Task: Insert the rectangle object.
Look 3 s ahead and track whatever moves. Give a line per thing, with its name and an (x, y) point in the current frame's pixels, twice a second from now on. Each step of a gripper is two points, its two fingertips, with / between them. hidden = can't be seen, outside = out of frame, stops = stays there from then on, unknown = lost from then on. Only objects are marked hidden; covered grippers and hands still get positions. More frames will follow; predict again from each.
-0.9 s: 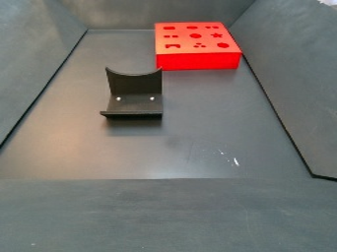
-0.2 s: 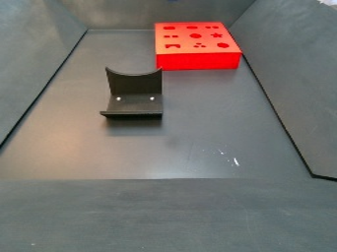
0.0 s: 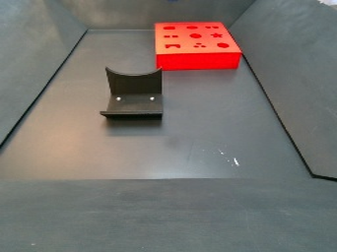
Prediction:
blue rectangular peg: (173, 1) (168, 6) (166, 11) (168, 14) (174, 14) stops
robot gripper: outside outside outside outside (167, 3)/(181, 3) (168, 10)/(182, 10) (168, 16)/(182, 16)

